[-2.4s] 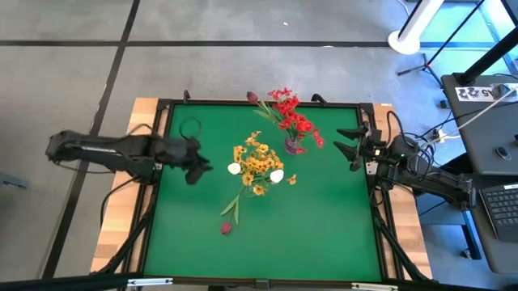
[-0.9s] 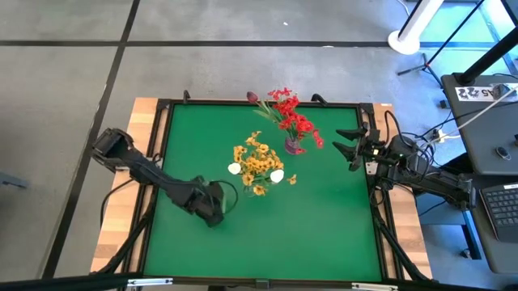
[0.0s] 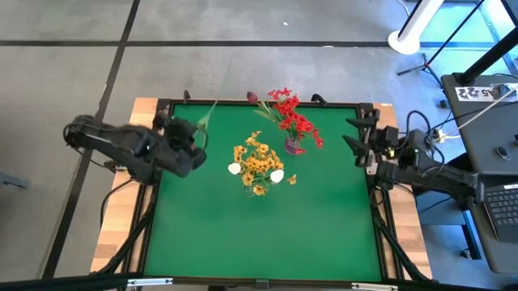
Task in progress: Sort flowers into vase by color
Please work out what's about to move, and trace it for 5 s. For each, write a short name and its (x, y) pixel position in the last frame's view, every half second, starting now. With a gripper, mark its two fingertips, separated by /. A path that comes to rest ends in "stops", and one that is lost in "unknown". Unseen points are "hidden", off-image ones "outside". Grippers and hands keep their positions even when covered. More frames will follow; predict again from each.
dark red tulip with green stem: (201, 127) (217, 121) (234, 115) (248, 110) (255, 113) (261, 107) (275, 88) (290, 69) (312, 71) (319, 84) (313, 92)
robot's left gripper: (196, 129)/(196, 129) (209, 113)/(209, 113) (219, 116)/(219, 116) (233, 119)/(233, 119) (236, 123)/(236, 123) (236, 123)/(236, 123) (235, 114)/(237, 119) (207, 96)/(211, 106) (208, 113)/(211, 120) (220, 123)/(222, 130) (223, 125)/(224, 131)
robot's right gripper: (342, 136)/(345, 121) (308, 110)/(313, 92) (275, 103)/(279, 86) (265, 111)/(267, 97) (265, 111)/(266, 101) (268, 109)/(268, 108) (272, 105)/(272, 105) (301, 86)/(301, 85) (318, 91)/(318, 91) (317, 109)/(317, 109) (309, 115)/(309, 115)

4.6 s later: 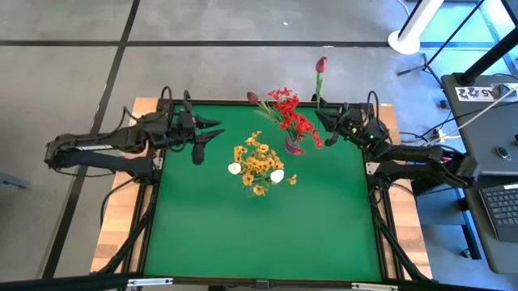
dark red tulip with green stem: (320, 86) (311, 92) (310, 90) (338, 90) (342, 101) (340, 107) (323, 103) (302, 97) (290, 96) (285, 95) (282, 100)
robot's left gripper: (221, 124)/(223, 130) (223, 125)/(225, 132) (223, 129)/(225, 135) (223, 129)/(225, 136) (223, 129)/(225, 135) (228, 132)/(230, 138) stops
robot's right gripper: (316, 111)/(316, 111) (306, 116)/(306, 116) (307, 108)/(307, 108) (336, 117)/(336, 117) (338, 126)/(338, 126) (334, 130)/(334, 130) (326, 123)/(326, 123) (302, 118)/(302, 118) (288, 118)/(288, 118) (287, 118)/(287, 118) (284, 119)/(284, 119)

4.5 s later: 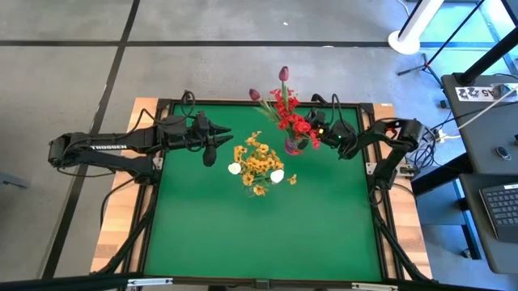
dark red tulip with green stem: (285, 95) (282, 100) (279, 104) (280, 108) (283, 111) (288, 112) stops
red flower bouquet: (288, 118) (287, 118) (287, 119) (289, 119) (292, 120) (295, 123) stops
robot's left gripper: (231, 131)/(233, 137) (231, 132)/(232, 138) (231, 132)/(232, 138) (231, 132)/(232, 138) (231, 132)/(232, 138) (231, 132)/(232, 137) (231, 132)/(232, 137) (231, 132)/(232, 137) (220, 122)/(222, 128) (204, 122)/(206, 127) (202, 127)/(202, 127)
robot's right gripper: (287, 118)/(287, 118) (284, 119)/(284, 119) (282, 123)/(282, 123) (285, 128)/(286, 128) (290, 131)/(290, 130) (293, 134)/(294, 130) (294, 136)/(296, 129) (301, 136)/(303, 128) (312, 130)/(317, 123) (327, 128)/(331, 121) (344, 128)/(344, 127)

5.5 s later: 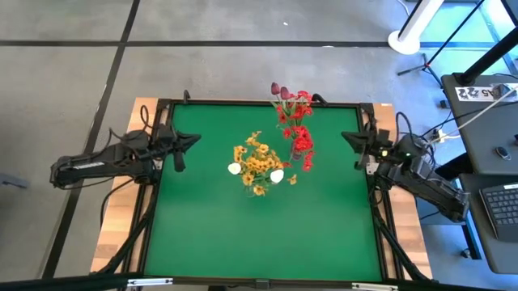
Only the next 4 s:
robot's left gripper: (201, 137)/(201, 137) (203, 139)/(203, 139) (208, 147)/(208, 147) stops
robot's right gripper: (342, 135)/(342, 135) (330, 141)/(330, 140) stops

